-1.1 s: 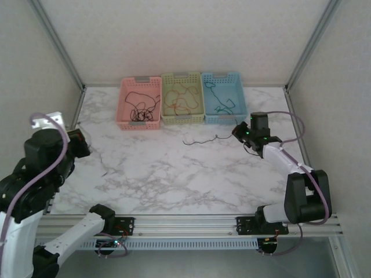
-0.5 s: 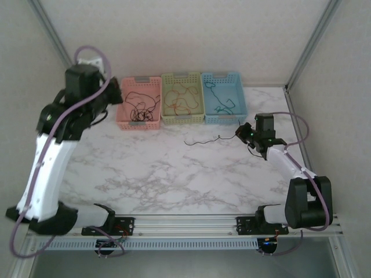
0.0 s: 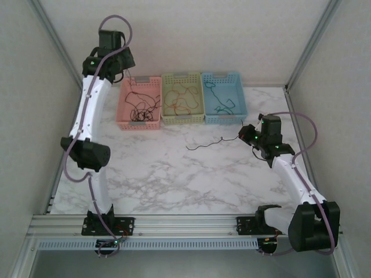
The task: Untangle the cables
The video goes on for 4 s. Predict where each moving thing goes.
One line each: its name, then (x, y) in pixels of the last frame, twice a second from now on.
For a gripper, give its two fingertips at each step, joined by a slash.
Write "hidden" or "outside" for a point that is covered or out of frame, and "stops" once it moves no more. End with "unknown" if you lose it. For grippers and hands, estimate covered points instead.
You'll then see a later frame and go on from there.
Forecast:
thin dark cable: (138, 97) (136, 104) (134, 105) stops
thin dark cable: (219, 141) (217, 144) (184, 113) (157, 94) (153, 104) stops
left gripper: (125, 63)/(128, 63) (140, 94)/(143, 94) (134, 107)/(132, 102) (129, 120)/(124, 112) (126, 129)/(124, 122) (121, 126)/(125, 122) (111, 130)/(128, 128) (98, 141)/(128, 137) (99, 141)/(127, 136)
right gripper: (239, 137)/(240, 134) (238, 138)/(239, 136) (199, 106)/(200, 104) (167, 87)/(168, 84) (159, 98)/(159, 92) (160, 100)/(161, 92) (185, 111)/(193, 104) (238, 137)/(268, 140) (246, 139)/(270, 142)

